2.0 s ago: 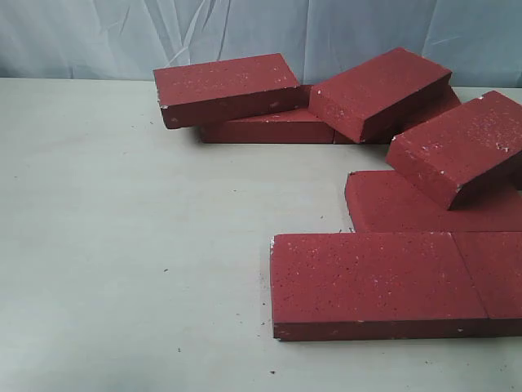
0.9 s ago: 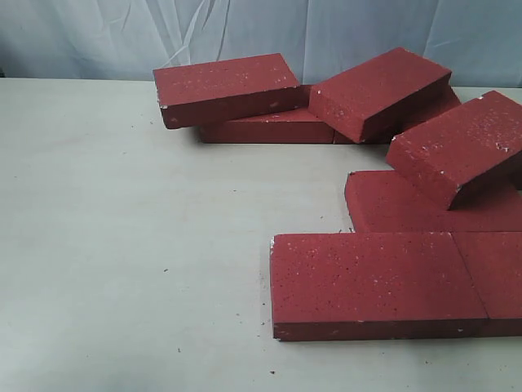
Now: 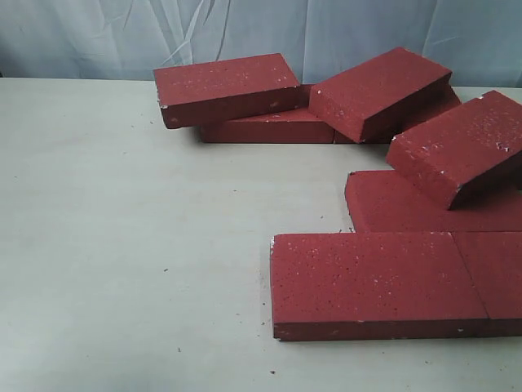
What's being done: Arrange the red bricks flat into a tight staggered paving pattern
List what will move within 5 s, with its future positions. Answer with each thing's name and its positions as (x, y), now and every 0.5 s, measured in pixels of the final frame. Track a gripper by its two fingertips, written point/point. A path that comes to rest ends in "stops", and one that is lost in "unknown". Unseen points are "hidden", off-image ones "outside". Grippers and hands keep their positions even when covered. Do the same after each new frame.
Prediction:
red brick: (467, 149) (467, 149) (467, 149) (467, 149) (461, 151) (454, 153) (454, 153) (454, 153) (457, 143) (448, 97) (347, 91)
robot's left gripper: outside outside outside (79, 96)/(79, 96) (229, 146)/(230, 146) (302, 158)/(303, 158) (357, 173)/(358, 173) (393, 173)/(393, 173) (396, 167)/(396, 167) (371, 121)/(371, 121) (257, 112)/(257, 112)
robot's right gripper: outside outside outside outside outside outside outside (514, 116)/(514, 116) outside outside (427, 53)/(427, 53)

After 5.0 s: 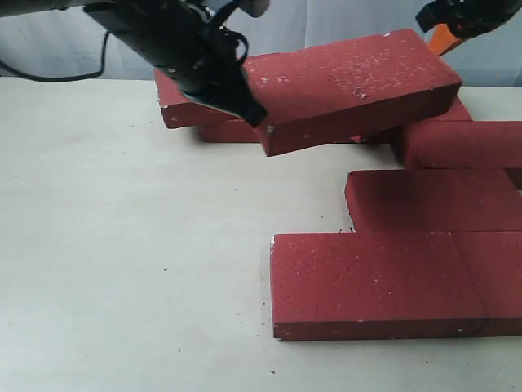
red brick: (347, 91) (241, 161) (237, 167) (237, 167) (237, 167) (237, 167) (241, 163) (249, 160) (258, 157) (265, 157) (268, 157)
robot's left gripper: (257, 112)/(257, 112) (158, 102)/(159, 102) (109, 120)/(109, 120) (99, 152)/(99, 152) (132, 164)/(132, 164) (146, 176)/(146, 176) (166, 169)/(166, 169) (176, 162)/(176, 162) (190, 162)/(191, 162) (181, 161)/(182, 161) (197, 158)/(197, 158)
robot's right gripper: (427, 53)/(427, 53) (290, 97)/(290, 97) (276, 120)/(276, 120) (308, 173)/(308, 173) (277, 210)/(277, 210) (281, 206)/(281, 206) (283, 193)/(283, 193) (290, 185)/(290, 185) (301, 183)/(301, 183) (298, 183)/(298, 183) (294, 179)/(294, 179)

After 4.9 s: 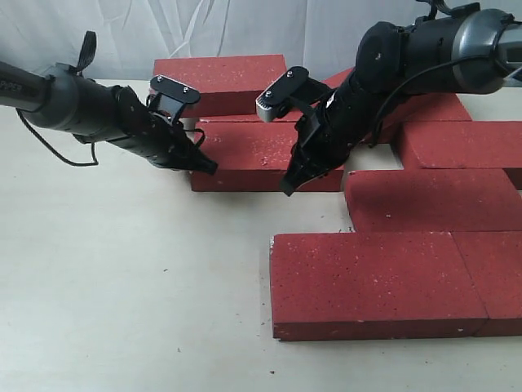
red brick: (267, 157) (272, 156) (272, 156) (272, 156) (272, 156) (272, 156) (283, 157) (294, 157) (306, 157) (317, 156) (329, 156)
robot's left gripper: (193, 161)/(193, 161) (200, 157)/(200, 157) (200, 157)/(200, 157) (201, 157)/(201, 158) (200, 157)/(201, 157) (200, 157)/(201, 157) (203, 158)/(203, 158) (214, 159)/(214, 160) (229, 154)/(229, 154) (236, 159)/(237, 159) (254, 157)/(254, 157)
robot's right gripper: (294, 179)/(294, 179) (299, 196)/(299, 196) (308, 189)/(308, 189) (308, 179)/(308, 179) (316, 198)/(316, 198) (311, 185)/(311, 185) (312, 176)/(312, 176) stops

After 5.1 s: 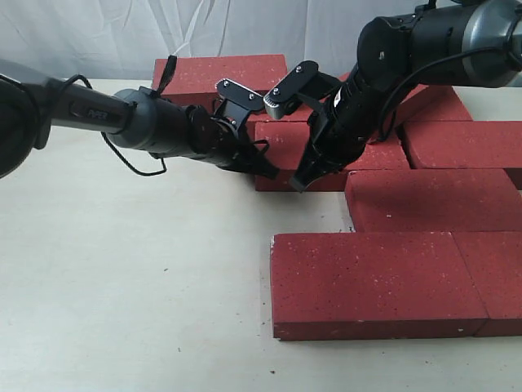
red brick: (221, 86) (221, 86) (221, 86) (221, 86) (221, 86) (221, 86) (221, 86) (222, 86) (227, 85) (231, 85) (232, 84)
robot's left gripper: (254, 159)/(255, 159) (267, 158)/(268, 158) (268, 160)/(268, 160) (239, 162)/(239, 162) (216, 112)/(216, 112) (96, 35)/(96, 36) (89, 80)/(89, 80) (120, 93)/(121, 93) (149, 95)/(150, 95) (162, 90)/(162, 90) (165, 91)/(166, 91)
robot's right gripper: (313, 174)/(313, 174) (313, 174)/(313, 174) (313, 174)/(313, 174) (311, 171)/(311, 171) (300, 145)/(300, 145) (310, 42)/(310, 42) (302, 48)/(302, 48) (299, 67)/(299, 67) (297, 76)/(297, 76) (298, 63)/(298, 63) (298, 74)/(298, 74)

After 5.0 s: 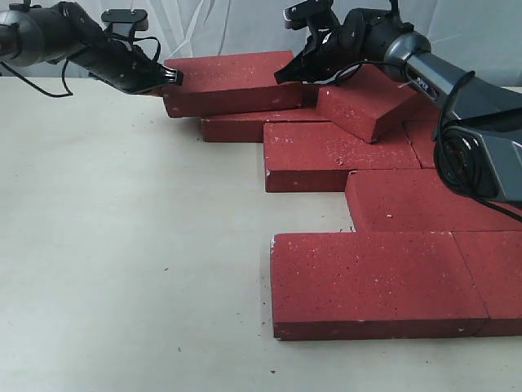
red brick: (232, 84) (227, 62) (219, 55) (203, 71) (190, 105) (179, 151) (169, 184) (161, 208) (160, 218) stops
robot's left gripper: (165, 91)/(166, 91) (160, 72)/(160, 72) (147, 65)/(147, 65) (122, 79)/(123, 79) (106, 101)/(106, 101) (101, 144)/(102, 144) (75, 188)/(76, 188) (77, 207)/(77, 207) (74, 205)/(75, 205) (54, 163)/(54, 163) (63, 208)/(63, 208)
robot's right gripper: (298, 74)/(298, 74) (294, 50)/(294, 50) (296, 43)/(296, 43) (283, 42)/(283, 42) (285, 99)/(285, 99) (285, 147)/(285, 147) (258, 191)/(258, 191) (253, 201)/(253, 201) (270, 203)/(270, 203) (287, 171)/(287, 171) (278, 192)/(278, 192)

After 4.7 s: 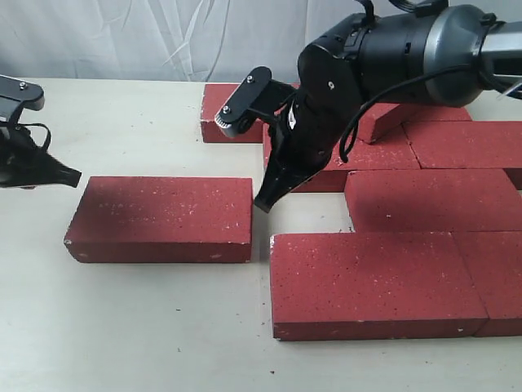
red brick: (161, 219) (166, 219) (170, 219) (176, 218) (185, 215) (197, 215) (204, 216) (204, 216) (204, 216) (216, 215) (242, 214)
robot's left gripper: (57, 174)/(57, 174) (65, 216)/(65, 216) (89, 212)/(90, 212) (97, 211)/(98, 211) (105, 205)/(106, 205) (114, 206)/(114, 206) (123, 209)/(123, 209) (82, 194)/(82, 194) (101, 211)/(101, 211) (123, 219)/(123, 219) (150, 216)/(150, 216)
robot's right gripper: (286, 178)/(286, 178) (249, 235)/(249, 235) (214, 265)/(214, 265) (220, 254)/(220, 254) (225, 245)/(225, 245) (231, 238)/(231, 238) (301, 172)/(301, 172) (330, 162)/(330, 162) (327, 162)/(327, 162) stops

